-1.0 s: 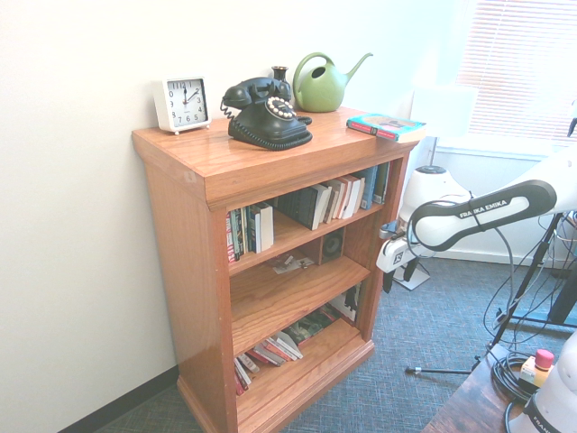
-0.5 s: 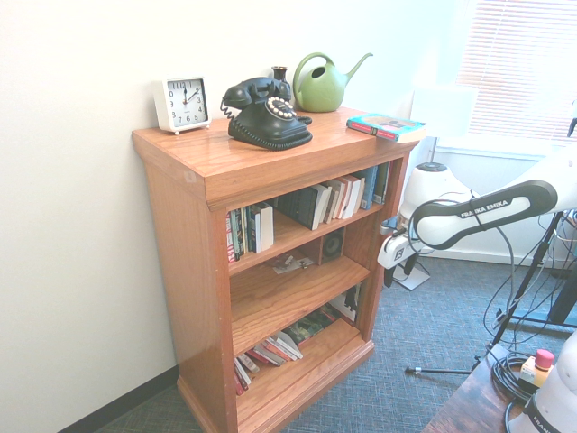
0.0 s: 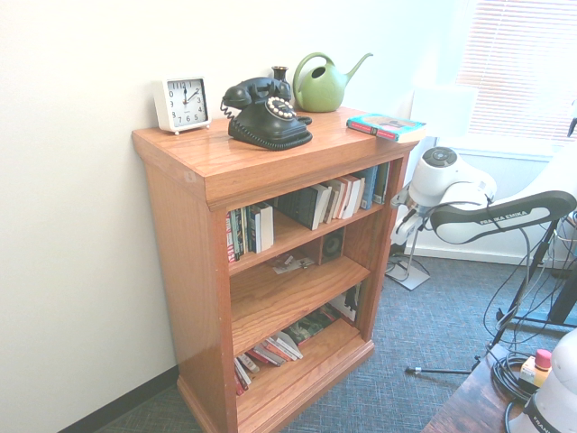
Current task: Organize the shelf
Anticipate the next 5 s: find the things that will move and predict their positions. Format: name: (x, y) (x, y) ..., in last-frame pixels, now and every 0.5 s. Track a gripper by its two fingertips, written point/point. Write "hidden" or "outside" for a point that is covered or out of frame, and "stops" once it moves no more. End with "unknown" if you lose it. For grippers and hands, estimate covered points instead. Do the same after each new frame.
teal and red book: (386, 127) (386, 127) (386, 127) (386, 127) (386, 127) (386, 127) (386, 127) (385, 127) (385, 127) (401, 129) (422, 130)
robot gripper: (397, 244)/(413, 229) (418, 196)/(432, 176) (429, 164)/(441, 140) (420, 155)/(429, 130) (406, 151)/(412, 125) (391, 147)/(395, 121) (389, 144)/(392, 122) (389, 141)/(391, 125) (389, 139)/(391, 128) (405, 138)/(408, 129) (425, 139)/(430, 129)

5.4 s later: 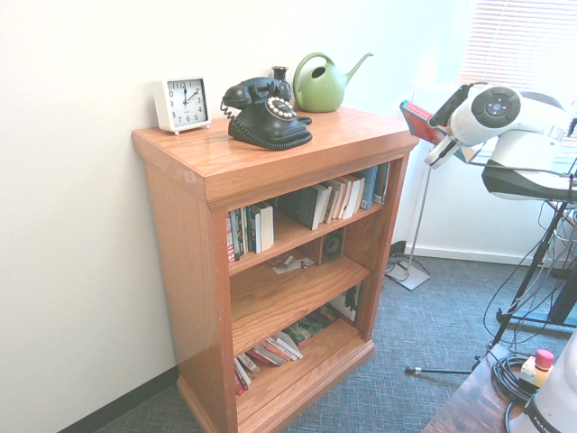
teal and red book: (438, 132) (413, 175) (387, 218) (364, 227) (342, 229) (320, 230) (307, 229) (297, 227) (292, 225) (288, 224) (286, 224)
robot gripper: (442, 139)/(448, 130) (418, 182)/(425, 173) (394, 224)/(401, 216) (371, 233)/(379, 226) (349, 234)/(357, 227) (326, 234)/(334, 228) (313, 233)/(321, 227) (301, 231)/(309, 225) (296, 229)/(304, 223) (291, 227)/(299, 221) (287, 228)/(301, 219)

